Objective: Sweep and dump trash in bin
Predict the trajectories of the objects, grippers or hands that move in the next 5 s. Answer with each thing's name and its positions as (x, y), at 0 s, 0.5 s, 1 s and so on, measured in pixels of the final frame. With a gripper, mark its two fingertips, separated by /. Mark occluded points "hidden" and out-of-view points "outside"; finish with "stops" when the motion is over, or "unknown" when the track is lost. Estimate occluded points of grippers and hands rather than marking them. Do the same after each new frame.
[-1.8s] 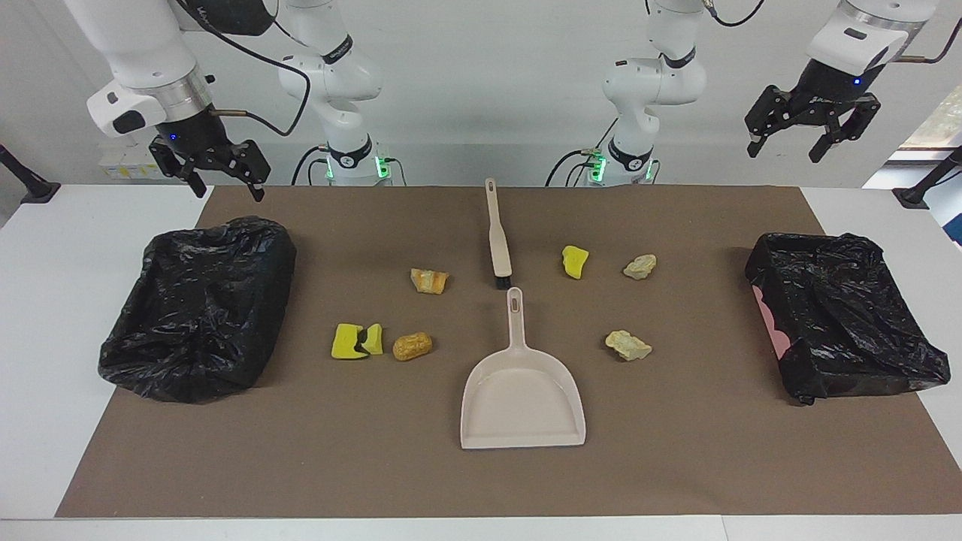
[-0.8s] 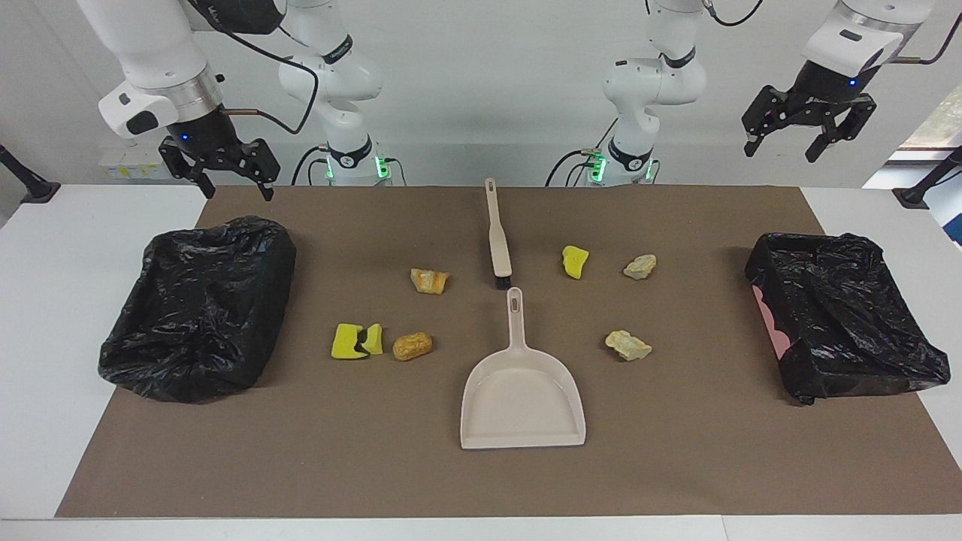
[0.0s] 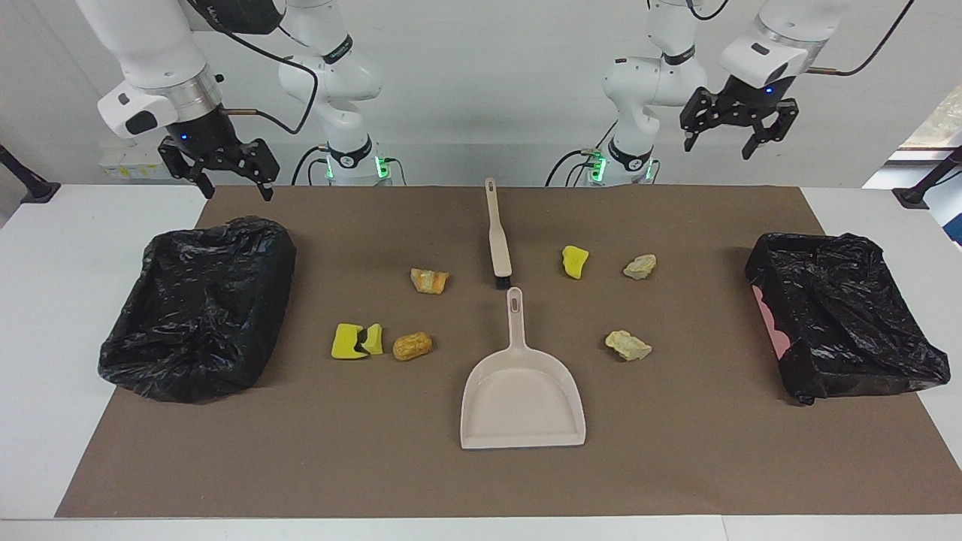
beige hand brush: (498, 237) (498, 237) (498, 237) (498, 237) (498, 237) (498, 237) (497, 237) (542, 234) (614, 236) (663, 240) (686, 242)
robot's left gripper: (693, 148)/(747, 155) (609, 158)/(658, 164) (531, 174)/(574, 179) (490, 189)/(529, 193) (477, 204)/(512, 207) (479, 205)/(509, 209) (489, 207)/(499, 208) (520, 196)/(531, 196) (598, 195)/(609, 192) (641, 206)/(651, 201) (655, 208)/(665, 203)
robot's right gripper: (212, 195)/(267, 198) (213, 195)/(268, 198) (207, 189)/(262, 192) (232, 193)/(286, 193) (273, 240)/(325, 236) (309, 273)/(360, 267) (334, 293)/(384, 285) (368, 305)/(416, 294) (450, 317)/(494, 311) (493, 331)/(531, 327) (505, 329)/(521, 327)

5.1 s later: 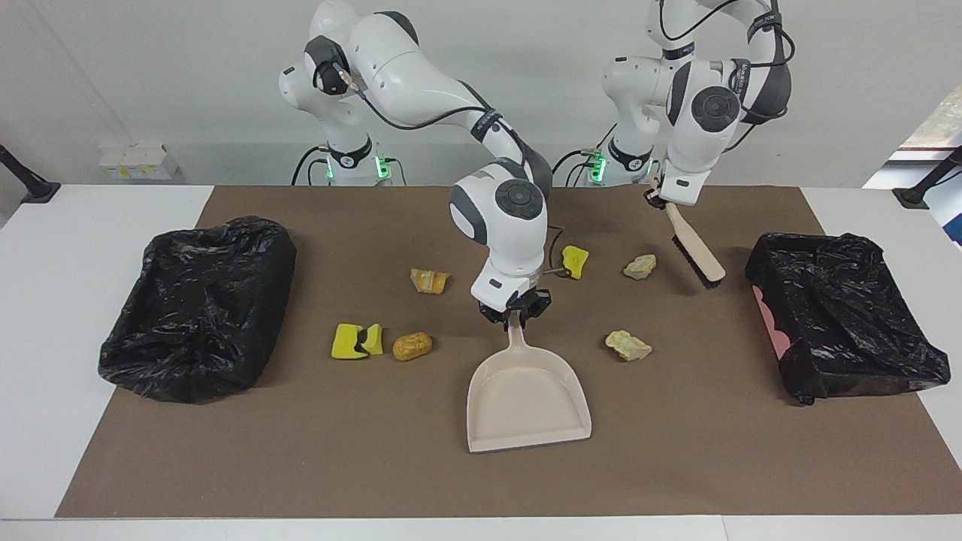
beige dustpan: (526, 388) (531, 374) (536, 351) (510, 331) (500, 322) (499, 320) (503, 318) (516, 314) stops
beige hand brush: (690, 242) (678, 241) (632, 242) (608, 241) (602, 240) (597, 244) (585, 253) (564, 270) (569, 286) (629, 306) (627, 309)
small yellow sponge piece: (574, 261) (574, 261) (574, 261) (572, 261) (570, 261) (568, 261) (556, 267) (529, 277) (515, 283) stops
tan bread chunk: (640, 266) (639, 266) (614, 270) (596, 268) (591, 269) (589, 270) (577, 279) (554, 298) (547, 308) (553, 313) (556, 308)
pale yellow bread chunk: (627, 346) (627, 346) (627, 346) (627, 346) (627, 346) (627, 346) (627, 346) (627, 346) (627, 346) (627, 346) (598, 341)
robot's left gripper: (660, 207)/(670, 202) (651, 207)/(661, 202) (607, 207)/(618, 205) (588, 205)/(598, 203) (582, 205)/(591, 203) (571, 214)/(580, 210) (558, 220)/(567, 217) (539, 239)/(548, 236) (532, 250)/(542, 248) (602, 263)/(614, 262) (660, 282)/(672, 282)
robot's right gripper: (506, 328)/(520, 327) (506, 311)/(521, 308) (490, 305)/(500, 295) (451, 319)/(454, 307) (440, 324)/(440, 311) (441, 323)/(440, 310) (443, 324)/(442, 311) (462, 320)/(460, 308) stops

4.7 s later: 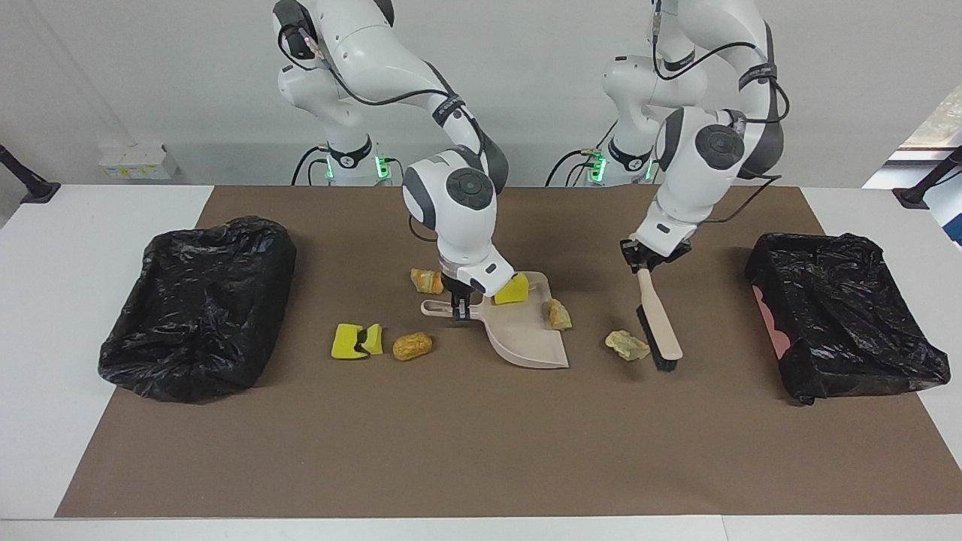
beige dustpan: (514, 319) (517, 320) (520, 322) (520, 323) (504, 324) (427, 309) (312, 309) (210, 291) (133, 262) (144, 255) (125, 248)
beige hand brush: (655, 313) (615, 308) (575, 304) (565, 295) (605, 280) (579, 249) (540, 228) stops
small yellow sponge piece: (511, 289) (516, 290) (522, 292) (509, 301) (492, 301) (416, 284) (306, 285) (203, 267) (133, 241) (189, 261) (200, 257)
tan bread chunk: (556, 314) (556, 306) (556, 298) (533, 295) (520, 295) (448, 277) (339, 278) (240, 263) (175, 243) (234, 270) (242, 266)
pale yellow bread chunk: (627, 346) (586, 339) (545, 332) (517, 326) (499, 328) (422, 314) (311, 315) (208, 298) (141, 274) (207, 299) (195, 299)
robot's left gripper: (632, 270)/(643, 269) (653, 283)/(664, 283) (581, 262)/(592, 265) (558, 255)/(569, 257) (594, 239)/(605, 239) (562, 211)/(572, 211) (521, 196)/(531, 195) (520, 198)/(533, 197) (519, 220)/(557, 221) (571, 224)/(618, 231) (630, 219)/(683, 226)
robot's right gripper: (457, 321)/(456, 309) (458, 321)/(458, 308) (462, 320)/(462, 308) (460, 320)/(461, 308) (443, 320)/(446, 308) (351, 303)/(355, 290) (239, 310)/(245, 296) (119, 285)/(126, 271) (27, 243)/(35, 228) (55, 226)/(63, 212) (31, 211)/(40, 197)

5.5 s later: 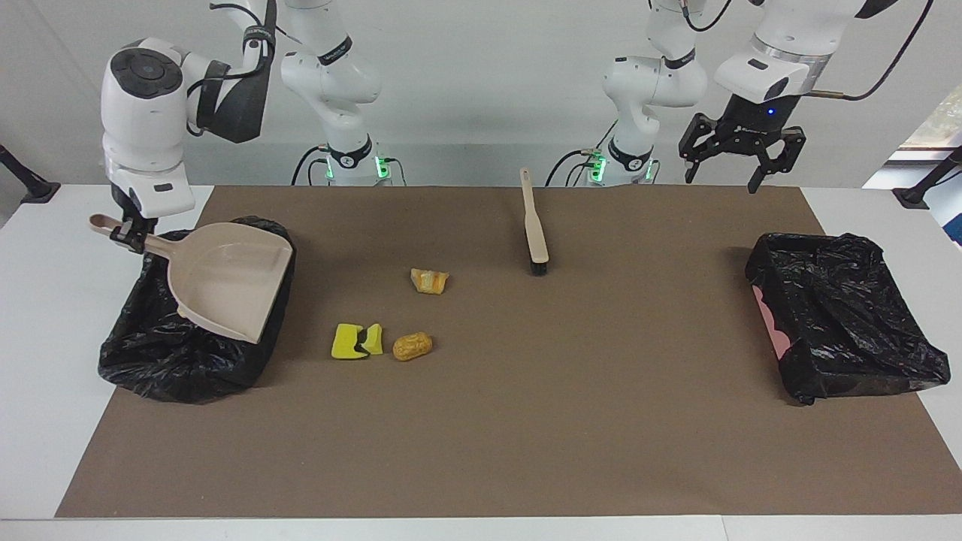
beige dustpan: (221, 275) (307, 311) (395, 346) (455, 361) (500, 369) (526, 379) stops
robot's left gripper: (692, 181)/(750, 189) (702, 179)/(760, 186) (716, 177)/(774, 183) (719, 177)/(777, 183) (725, 178)/(782, 183) (724, 178)/(782, 183) (733, 190)/(793, 195) (691, 247)/(749, 255) (592, 288)/(643, 296) (517, 307)/(561, 313) (498, 323)/(539, 327)
robot's right gripper: (134, 250)/(143, 237) (235, 286)/(245, 274) (331, 308)/(343, 298) (417, 303)/(431, 297) (488, 310)/(502, 308) (509, 320)/(526, 319) (486, 285)/(530, 280) (501, 232)/(540, 227) (510, 211)/(542, 206) (512, 208)/(535, 203) (520, 200)/(535, 197)

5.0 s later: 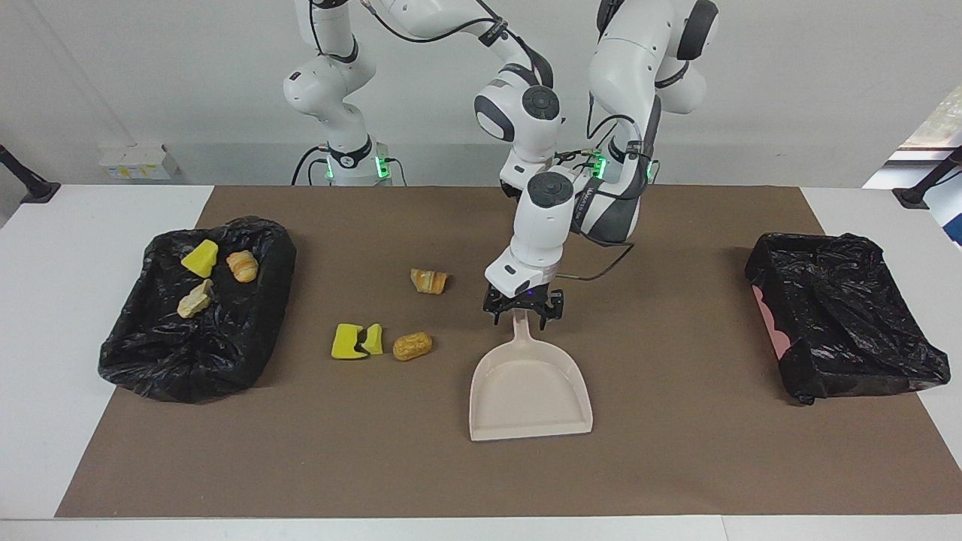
beige dustpan: (529, 380) (530, 381) (542, 388) (568, 362) (572, 339) (556, 314) (558, 313) stops
beige hand brush: (534, 224) (525, 227) (467, 238) (386, 273) (320, 311) (364, 324) (440, 310) (494, 287) (512, 276) (455, 275) (400, 253)
torn yellow-green sponge: (356, 341) (356, 341) (356, 341) (356, 341) (359, 341) (386, 337) (464, 319) (533, 293) (549, 290) stops
golden brown bread roll: (412, 346) (412, 346) (412, 346) (412, 346) (413, 346) (420, 347) (481, 349) (514, 346) (524, 354) stops
robot's left gripper: (498, 322)/(539, 326) (511, 330)/(532, 332) (541, 334)/(557, 336) (588, 307)/(602, 314) (615, 303)/(624, 314) (601, 284)/(606, 295) stops
robot's right gripper: (519, 200)/(536, 197) (513, 196)/(523, 195) (462, 199)/(473, 200) (384, 236)/(396, 236) (314, 271)/(326, 271) (357, 288)/(368, 287) (425, 276)/(435, 274) (478, 257)/(488, 254) (511, 240)/(521, 237) (448, 233)/(459, 232) (403, 209)/(414, 212)

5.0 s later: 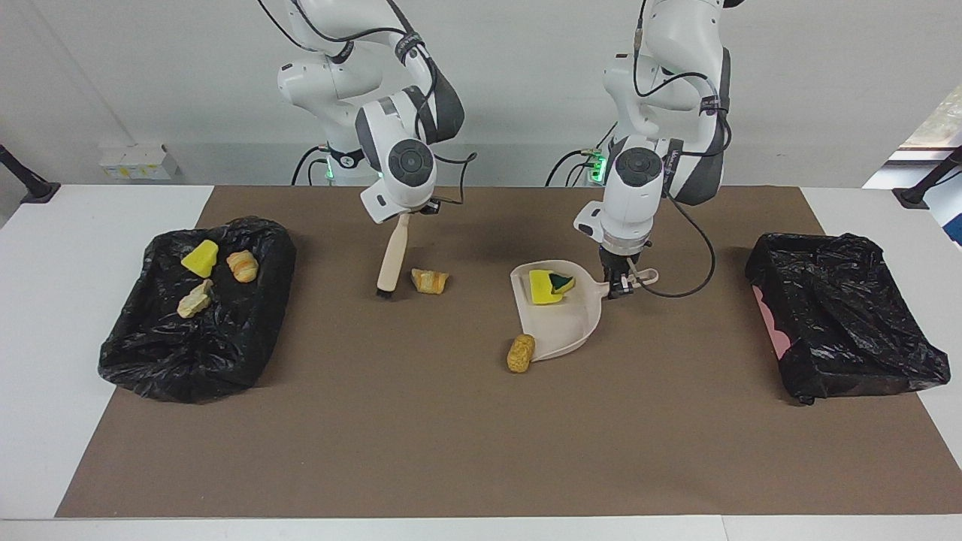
beige dustpan: (562, 307) (562, 307) (563, 304) (566, 300) (572, 303) (586, 312) (589, 314) (595, 314) (621, 315) (661, 316) (788, 306)
beige hand brush: (395, 251) (418, 248) (468, 266) (511, 277) (508, 289) (483, 317) (515, 314) (543, 301) (532, 299) (504, 302) (510, 255)
torn yellow-green sponge: (550, 286) (550, 286) (553, 283) (559, 282) (567, 291) (579, 300) (582, 302) (586, 292) (606, 287) (640, 287) (756, 277)
striped croissant piece: (430, 281) (436, 284) (489, 292) (532, 291) (542, 302) (554, 315) (559, 315) (582, 302) (614, 296) (649, 296) (768, 286)
golden brown bread roll: (520, 352) (520, 352) (521, 351) (522, 350) (522, 350) (522, 350) (546, 338) (586, 320) (625, 315) (662, 317) (793, 305)
robot's left gripper: (608, 286)/(612, 297) (608, 286)/(612, 297) (608, 284)/(612, 296) (610, 281)/(614, 293) (615, 281)/(621, 292) (630, 285)/(638, 295) (630, 285)/(638, 295) (632, 285)/(640, 295) (654, 287)/(661, 298) (707, 286)/(716, 298) (825, 265)/(840, 276)
robot's right gripper: (402, 207)/(413, 210) (427, 212)/(437, 215) (471, 236)/(481, 237) (514, 239)/(524, 237) (479, 251)/(491, 250) (455, 281)/(466, 278) (490, 282)/(501, 278) (528, 257)/(538, 252) (505, 269)/(515, 265) (488, 261)/(498, 259) (501, 219)/(511, 218)

